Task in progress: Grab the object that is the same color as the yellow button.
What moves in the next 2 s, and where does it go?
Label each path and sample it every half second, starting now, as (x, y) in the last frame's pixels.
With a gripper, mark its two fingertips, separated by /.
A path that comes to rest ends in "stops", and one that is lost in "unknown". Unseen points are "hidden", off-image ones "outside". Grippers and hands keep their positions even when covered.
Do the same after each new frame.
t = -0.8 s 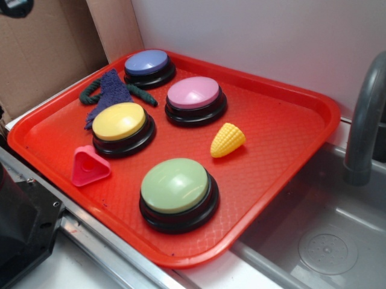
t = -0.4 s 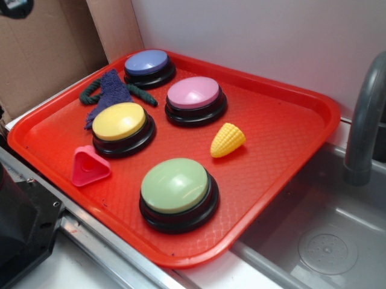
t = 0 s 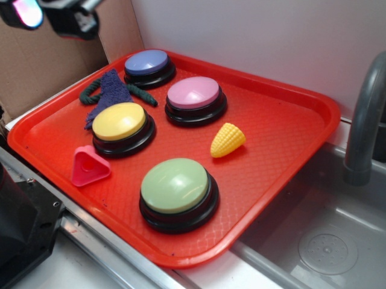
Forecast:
robot's right gripper: (40, 30)/(82, 37) (156, 85)/(207, 93) (206, 127)/(255, 137) (215, 146)/(262, 157) (219, 152)/(251, 158)

